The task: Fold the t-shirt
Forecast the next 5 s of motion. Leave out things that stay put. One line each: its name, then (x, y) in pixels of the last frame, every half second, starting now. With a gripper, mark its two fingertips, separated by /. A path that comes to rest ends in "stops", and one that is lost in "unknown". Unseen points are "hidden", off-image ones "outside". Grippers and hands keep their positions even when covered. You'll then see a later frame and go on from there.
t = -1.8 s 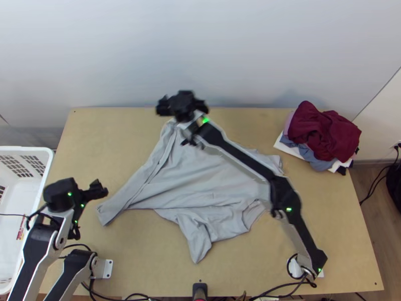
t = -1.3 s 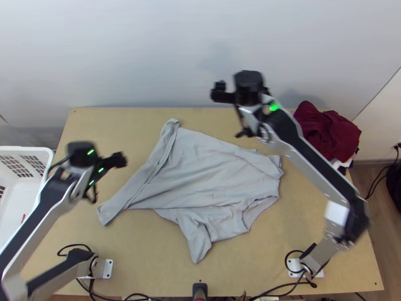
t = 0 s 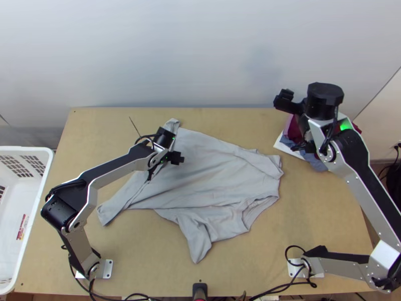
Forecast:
light grey t-shirt: (195, 187) (195, 187) (195, 187) (195, 187) (195, 187) (195, 187) (192, 185) (187, 181) (184, 180) stops
robot's left gripper: (159, 153)/(175, 156) (157, 154)/(166, 155) (156, 157)/(165, 159) (157, 161)/(166, 164) (159, 159)/(162, 160) (154, 157)/(154, 157) (140, 148)/(140, 148) (106, 138)/(123, 135) (90, 130)/(111, 123) (71, 123)/(91, 113) (92, 134)/(114, 130)
robot's right gripper: (284, 88)/(313, 97) (290, 89)/(318, 99) (292, 90)/(320, 100) (294, 92)/(322, 102) (296, 93)/(324, 103) (298, 92)/(325, 102) (299, 92)/(326, 103) (291, 97)/(319, 106) (250, 145)/(276, 146) (235, 173)/(258, 172) (225, 190)/(247, 185)

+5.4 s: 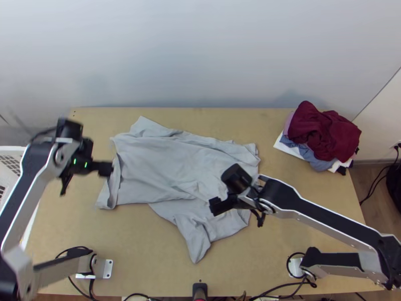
light grey t-shirt: (181, 181) (181, 181) (181, 181) (181, 181) (181, 181) (181, 181) (181, 181) (181, 180) (180, 171) (177, 149) (172, 115)
robot's left gripper: (85, 169)/(109, 172) (86, 197)/(107, 206) (92, 203)/(113, 213) (100, 203)/(114, 209) (104, 198)/(104, 198) (96, 192)/(96, 192) (93, 191)/(93, 191) (91, 189)/(91, 189) (80, 164)/(80, 164) (47, 124)/(47, 124) outside
robot's right gripper: (209, 205)/(230, 196) (200, 208)/(222, 198) (200, 210)/(221, 200) (201, 215)/(222, 205) (200, 221)/(220, 210) (196, 247)/(214, 232) (197, 253)/(211, 240) (198, 246)/(199, 245) (211, 203)/(211, 203) (247, 147)/(247, 147) (320, 87)/(320, 87)

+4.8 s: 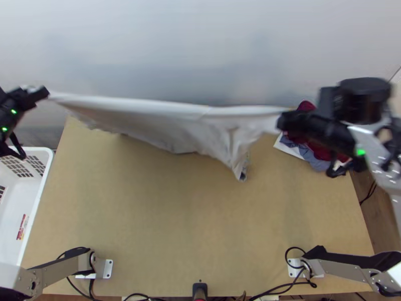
light grey t-shirt: (177, 127) (169, 106) (180, 129) (188, 174) (187, 179) (187, 173) (186, 168) (185, 163) (184, 158) (184, 161) (184, 164)
robot's left gripper: (19, 88)/(19, 88) outside outside outside (66, 123)/(66, 123) (99, 110)/(99, 110) (103, 100)/(103, 100) (107, 95)/(107, 95) (109, 102)/(109, 102) (102, 112)/(102, 112) (103, 127)/(103, 127)
robot's right gripper: (286, 109)/(286, 109) (379, 62)/(380, 62) outside outside (309, 117)/(309, 117) (274, 104)/(274, 104) (263, 93)/(263, 93) (255, 90)/(255, 90) (253, 100)/(253, 100) (256, 109)/(257, 109) (260, 121)/(260, 121)

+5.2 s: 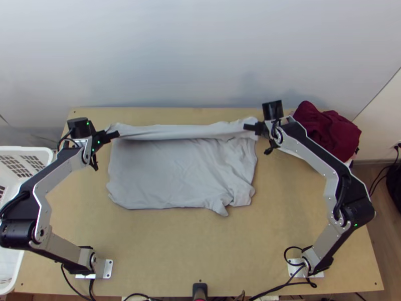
robot's left gripper: (104, 133)/(104, 133) (104, 145)/(104, 145) (104, 156)/(104, 156) (100, 162)/(108, 159) (92, 169)/(111, 163) (95, 194)/(115, 189) (101, 199)/(118, 195) (105, 197)/(117, 194) (99, 197)/(111, 194) (99, 198)/(110, 195) (106, 197)/(117, 194)
robot's right gripper: (261, 127)/(261, 127) (263, 142)/(263, 142) (264, 152)/(264, 152) (259, 153)/(272, 154) (252, 148)/(275, 152) (256, 166)/(280, 169) (259, 176)/(285, 177) (260, 179)/(285, 179) (261, 184)/(286, 185) stops

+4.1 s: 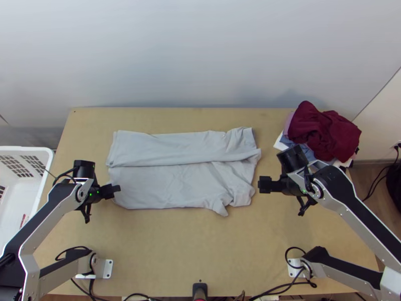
light grey t-shirt: (184, 169) (184, 169) (184, 169) (184, 169) (184, 169) (184, 168) (184, 168) (184, 168) (185, 163) (185, 156) (186, 149)
robot's left gripper: (99, 197)/(110, 194) (99, 199)/(111, 196) (107, 197)/(117, 194) (109, 195)/(109, 195) (104, 190)/(104, 190) (98, 185)/(98, 185) (97, 185)/(97, 185) (95, 185)/(95, 185) (93, 179)/(93, 179) (93, 155)/(93, 155) (96, 132)/(96, 132)
robot's right gripper: (261, 185)/(287, 186) (262, 185)/(287, 186) (263, 185)/(288, 185) (263, 185)/(289, 186) (245, 203)/(269, 199) (217, 213)/(238, 205) (211, 215)/(224, 209) (220, 210)/(220, 209) (232, 194)/(232, 194) (228, 158)/(228, 158) (231, 135)/(231, 135)

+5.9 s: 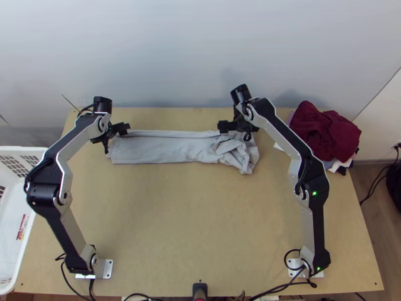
light grey t-shirt: (187, 147) (187, 147) (187, 147) (187, 148) (187, 147) (189, 144) (195, 141) (204, 142) (213, 144) (220, 147) (221, 149)
robot's left gripper: (103, 137)/(119, 132) (100, 147)/(118, 143) (106, 153)/(121, 150) (118, 153)/(118, 153) (116, 142)/(117, 141) (123, 115)/(123, 115) (144, 101)/(145, 101) (173, 109)/(174, 110) (212, 117)/(212, 117) (245, 138)/(246, 139) (240, 145)/(258, 153)
robot's right gripper: (222, 131)/(243, 130) (209, 129)/(231, 126) (202, 136)/(225, 131) (201, 139)/(223, 135) (194, 149)/(215, 144) (194, 160)/(214, 155) (199, 152)/(219, 148) (216, 130)/(240, 129) (245, 128)/(270, 131) (260, 130)/(284, 136) (262, 132)/(286, 139)

